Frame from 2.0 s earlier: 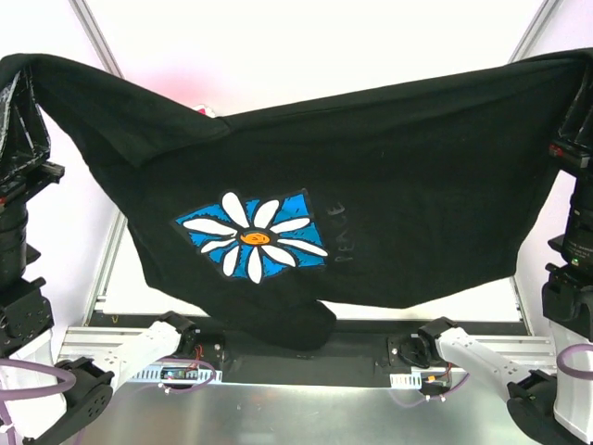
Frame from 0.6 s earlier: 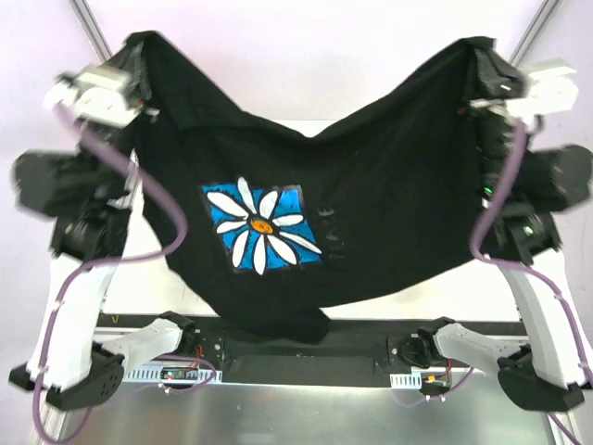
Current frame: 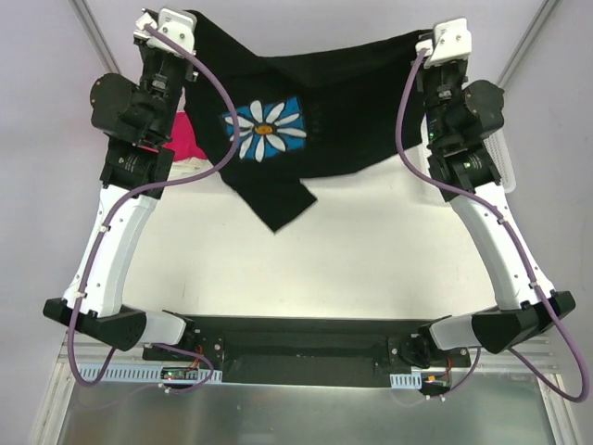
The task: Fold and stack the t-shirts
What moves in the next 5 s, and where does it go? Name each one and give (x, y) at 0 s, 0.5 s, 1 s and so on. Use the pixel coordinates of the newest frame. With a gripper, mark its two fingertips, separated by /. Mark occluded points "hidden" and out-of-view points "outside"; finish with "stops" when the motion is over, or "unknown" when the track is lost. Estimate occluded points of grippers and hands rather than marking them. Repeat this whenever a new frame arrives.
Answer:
black t-shirt with daisy print: (295, 112) (310, 116) (304, 180) (291, 178) (291, 210) (292, 221) stops
robot's left gripper: (182, 11)/(183, 12) (119, 36)/(121, 37) (51, 41)/(53, 42) (144, 12)/(146, 12) (182, 73)/(217, 81) (182, 91)/(219, 94) (216, 140)/(248, 142) (226, 140)/(256, 142) (227, 128)/(257, 130) (230, 128)/(259, 130) (217, 117)/(249, 120)
robot's right gripper: (433, 34)/(433, 34) (491, 49)/(491, 49) (547, 55)/(547, 55) (469, 46)/(469, 46) (405, 79)/(429, 75) (413, 78)/(437, 78) (370, 130)/(373, 130) (346, 158)/(346, 158) (354, 169)/(354, 169) (353, 167)/(353, 167) (377, 143)/(378, 143)

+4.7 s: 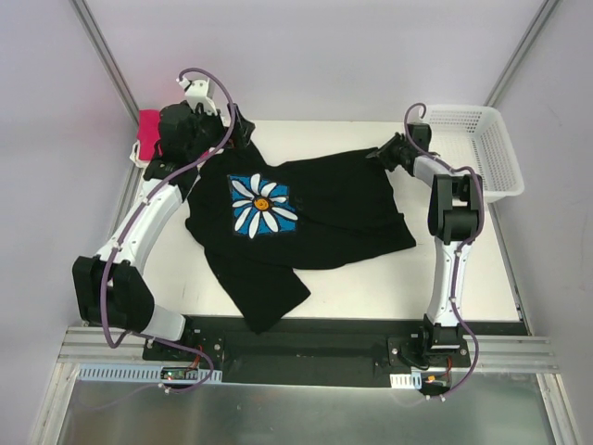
white plastic basket: (470, 155) (470, 155) (470, 155) (470, 155) (470, 155) (470, 155) (470, 155) (467, 158) (456, 168) (462, 166) (473, 161)
robot's left gripper: (223, 121)/(253, 124) (218, 119)/(250, 123) (224, 123)/(254, 127) (227, 126)/(256, 129) (227, 128)/(256, 131) (226, 128)/(256, 132) (250, 141)/(273, 148) (267, 208)/(290, 215) (266, 267)/(290, 275) (262, 281)/(286, 289) (260, 280)/(286, 289)
robot's right gripper: (369, 157)/(369, 157) (378, 142)/(379, 145) (360, 152)/(363, 155) (299, 170)/(300, 172) (317, 167)/(318, 168) (354, 156)/(355, 158) (367, 149)/(368, 152) (369, 156)/(373, 164) (365, 174)/(370, 181) (374, 160)/(378, 167) (382, 148)/(385, 155)

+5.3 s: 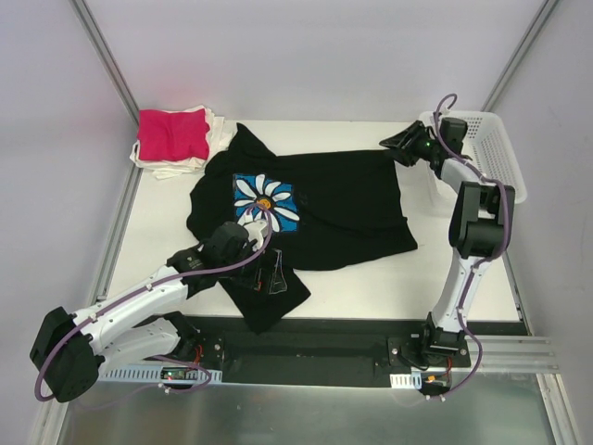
black t-shirt with daisy print: (294, 218) (294, 218) (294, 218) (294, 218) (294, 218) (294, 218) (294, 218) (298, 219) (309, 223) stops
robot's left gripper: (261, 277)/(286, 287) (263, 268)/(289, 279) (265, 260)/(289, 274) (266, 261)/(290, 276) (264, 259)/(288, 274) (264, 260)/(288, 275) (263, 259)/(288, 274) (263, 259)/(288, 274) (261, 260)/(286, 276) (256, 275)/(279, 291) (255, 306)/(279, 316)
robot's right gripper: (380, 143)/(385, 151) (369, 195)/(376, 203) (396, 217)/(402, 227) (409, 237)/(418, 249) (407, 249)/(415, 262) (409, 243)/(415, 253) (407, 242)/(408, 243) (417, 251)/(417, 251) (432, 263)/(432, 263) (429, 262)/(433, 269) (431, 248)/(437, 259)

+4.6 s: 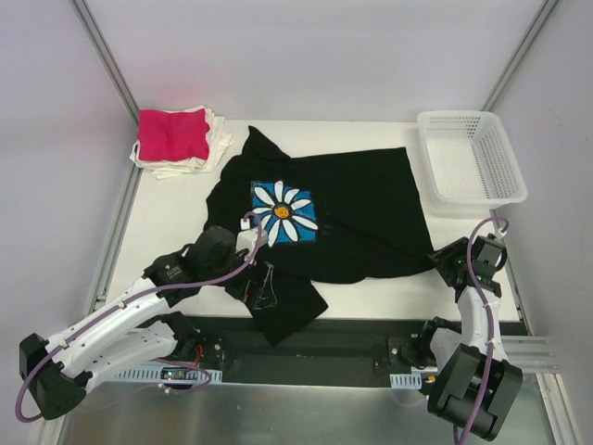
robot's left gripper: (254, 286)/(277, 301) (254, 310)/(279, 319) (259, 307)/(285, 314) (264, 303)/(285, 309) (265, 294)/(292, 303) (260, 266)/(288, 276) (250, 256)/(280, 265) (241, 249)/(273, 257) (239, 245)/(272, 253) stops
robot's right gripper: (430, 254)/(438, 266) (431, 245)/(437, 256) (434, 233)/(439, 242) (432, 232)/(437, 241) (380, 213)/(388, 219) (307, 209)/(314, 212) (299, 191)/(305, 195) (305, 182)/(311, 187) (322, 158)/(327, 164) (332, 159)/(338, 166) (291, 191)/(297, 198)

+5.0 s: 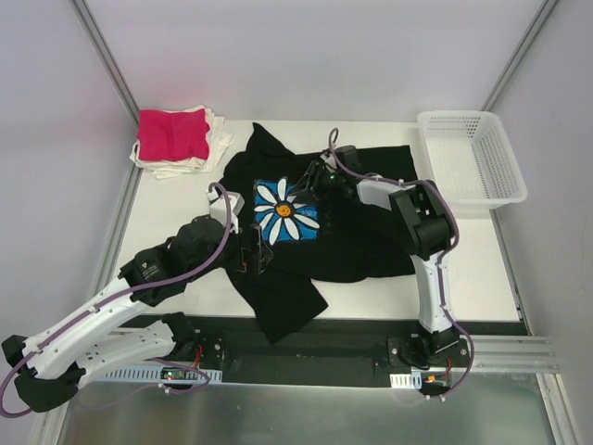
black t-shirt with daisy print: (315, 222) (310, 222) (312, 218) (316, 209) (321, 201) stops
robot's left gripper: (240, 244)/(272, 253) (244, 244)/(276, 253) (242, 234)/(275, 244) (240, 233)/(273, 243) (238, 232)/(271, 242) (240, 233)/(272, 244) (250, 257)/(280, 269) (267, 252)/(294, 269) (266, 275)/(291, 293) (259, 298)/(283, 317) (262, 290)/(285, 309)
robot's right gripper: (288, 195)/(294, 201) (273, 202)/(278, 209) (303, 165)/(307, 174) (320, 151)/(323, 160) (341, 138)/(344, 146) (352, 133)/(354, 142) (369, 139)/(376, 148) (379, 235)/(387, 242) (398, 218)/(405, 225) (406, 225)/(410, 230) (405, 227)/(408, 231)

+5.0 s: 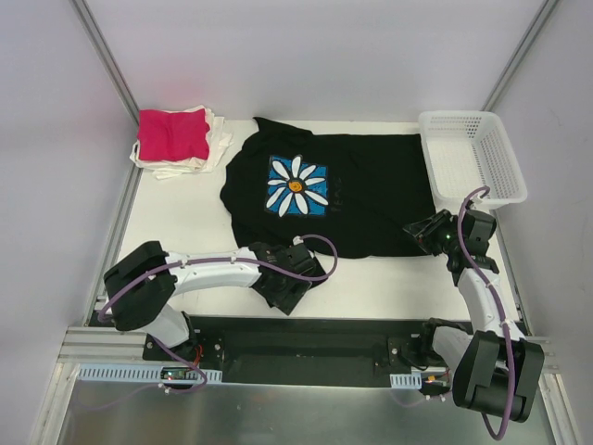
black t-shirt with daisy print: (322, 197) (322, 197) (322, 197) (323, 197) (325, 193) (328, 189) stops
robot's left gripper: (262, 290)/(285, 309) (263, 292)/(282, 308) (273, 298)/(277, 301) (277, 295)/(278, 296) (280, 263)/(281, 264) (261, 226)/(262, 226) (241, 201)/(242, 201) (238, 184)/(239, 184) stops
robot's right gripper: (405, 227)/(408, 231) (406, 229)/(409, 232) (407, 229)/(409, 232) (412, 228)/(416, 233) (414, 232)/(419, 240) (414, 235)/(420, 245) (414, 234)/(420, 244) (412, 250)/(418, 259) (412, 254)/(417, 261) (415, 255)/(415, 255) (417, 240)/(417, 240)

